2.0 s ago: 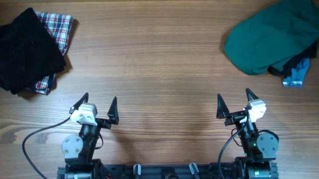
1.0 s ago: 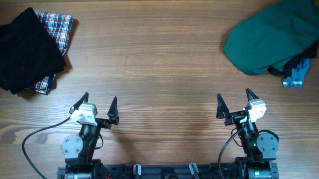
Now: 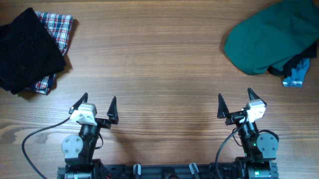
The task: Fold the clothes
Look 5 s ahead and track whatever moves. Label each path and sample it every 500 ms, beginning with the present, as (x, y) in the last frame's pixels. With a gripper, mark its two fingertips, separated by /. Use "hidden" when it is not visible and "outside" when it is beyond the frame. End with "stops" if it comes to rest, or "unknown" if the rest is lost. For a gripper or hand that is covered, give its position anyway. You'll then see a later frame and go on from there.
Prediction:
dark green shorts: (273, 37) (273, 37) (273, 37) (273, 37) (273, 37) (273, 37) (273, 37) (273, 37) (273, 37) (266, 37) (253, 39)
robot's left gripper: (88, 93)/(113, 97) (92, 93)/(117, 98) (101, 93)/(123, 100) (108, 61)/(126, 62) (126, 53)/(146, 53) (130, 48)/(153, 47) (128, 54)/(151, 52) (128, 56)/(151, 54) (128, 56)/(151, 54) (141, 51)/(163, 50) (147, 55)/(167, 55)
robot's right gripper: (220, 94)/(247, 89) (204, 107)/(228, 89) (197, 124)/(215, 98) (199, 70)/(214, 54) (199, 52)/(215, 52) (246, 39)/(269, 50) (282, 40)/(298, 56) (282, 46)/(292, 57) (283, 53)/(283, 53) (268, 19)/(268, 19) (236, 16)/(236, 16)

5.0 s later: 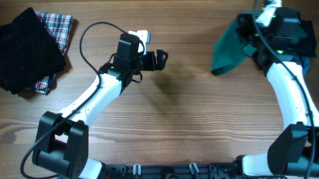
dark green shorts: (253, 39) (202, 32) (181, 30) (176, 32) (171, 38) (168, 46) (165, 55) (148, 64) (148, 64) (148, 64) (146, 59)
robot's left gripper: (147, 55)/(167, 55) (157, 64)/(175, 65) (159, 57)/(180, 60) (168, 54)/(190, 60) (149, 46)/(174, 47) (158, 45)/(158, 45) (132, 42)/(132, 42) (113, 34)/(113, 34) (113, 35)/(113, 35) (113, 36)/(113, 36) (110, 32)/(110, 32)
robot's right gripper: (236, 16)/(236, 16) outside outside (179, 0)/(179, 0) (176, 1)/(176, 1) (172, 5)/(183, 7) (200, 16)/(216, 25) (193, 45)/(206, 55) (179, 57)/(191, 64) (173, 60)/(182, 64) (182, 41)/(182, 41)

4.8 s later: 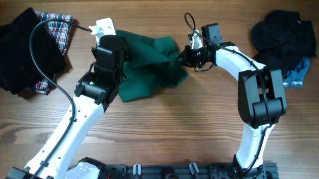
dark green shorts: (148, 64) (143, 52) (144, 36) (148, 21) (151, 22) (156, 24) (164, 51) (160, 65) stops
robot's left gripper: (113, 36)/(113, 36) (87, 26)/(87, 25) (83, 3)/(83, 3) outside outside (112, 8)/(112, 8) (114, 60)/(119, 57) (109, 78)/(124, 71) (121, 103)/(135, 97) (133, 112)/(146, 106) (131, 120)/(143, 113)
robot's right gripper: (176, 60)/(176, 61) (200, 4)/(200, 4) outside outside outside outside (226, 33)/(239, 36) (219, 47)/(241, 52) (215, 54)/(234, 57) (211, 58)/(228, 61) (219, 57)/(237, 61)

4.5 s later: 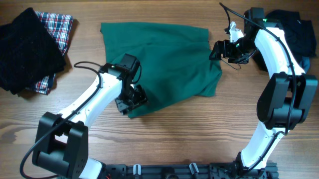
dark green shorts: (160, 65) (160, 65) (160, 65) (160, 65) (160, 65) (161, 64) (161, 63) (160, 64) (158, 65) (162, 68) (167, 72)
robot's left gripper: (133, 112)/(146, 106) (131, 120)/(143, 113) (123, 114)/(135, 107) (128, 112)/(134, 108) (124, 115)/(129, 112) (125, 114)/(129, 111) (120, 100)/(120, 100) (105, 89)/(105, 89) (109, 92)/(109, 92) stops
robot's right gripper: (211, 58)/(228, 61) (219, 57)/(237, 61) (219, 57)/(237, 61) (219, 57)/(237, 62) (219, 56)/(237, 61) (219, 56)/(237, 61) (227, 62)/(228, 62) (214, 66)/(233, 72) (213, 71)/(214, 71) (227, 72)/(227, 72) (219, 99)/(242, 106)

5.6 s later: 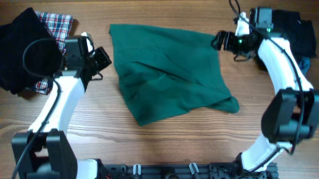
dark green shorts: (167, 74) (167, 74) (167, 74) (167, 74) (167, 74) (167, 74) (166, 74) (166, 74) (167, 73) (171, 69) (175, 64)
robot's left gripper: (106, 57)/(106, 57) (108, 31)/(108, 31) (111, 29)/(111, 29) (116, 21)/(118, 20) (118, 30)/(121, 28) (110, 28)/(118, 24) (108, 23)/(116, 19) (106, 26)/(114, 22) (117, 27)/(117, 27) (120, 28)/(120, 28) (117, 23)/(117, 23)
robot's right gripper: (212, 44)/(232, 50) (205, 29)/(223, 32) (200, 34)/(218, 37) (199, 35)/(216, 40) (194, 36)/(211, 40) (193, 36)/(210, 40) (193, 36)/(210, 40) (193, 36)/(210, 40) (202, 39)/(202, 39) (205, 3)/(206, 3) (203, 8)/(224, 8)

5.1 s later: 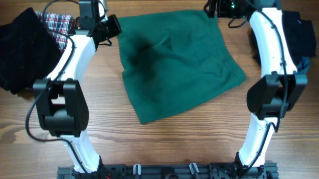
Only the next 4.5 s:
dark green shorts: (176, 63) (176, 63) (176, 63) (176, 63) (168, 63) (159, 64) stops
robot's left gripper: (120, 28)/(120, 28) (155, 81)/(155, 81) (162, 94)/(162, 94) (158, 81)/(158, 81) (140, 72)/(140, 72) (127, 68)/(127, 68) (114, 65)/(125, 60) (109, 89)/(131, 80) (99, 110)/(113, 92) (106, 117)/(119, 99)
robot's right gripper: (204, 11)/(226, 12) (204, 38)/(225, 41) (213, 26)/(235, 31) (213, 26)/(235, 31) (213, 26)/(235, 31) (213, 29)/(235, 34) (224, 41)/(249, 45) (219, 70)/(243, 71) (209, 79)/(229, 78) (208, 87)/(220, 86)

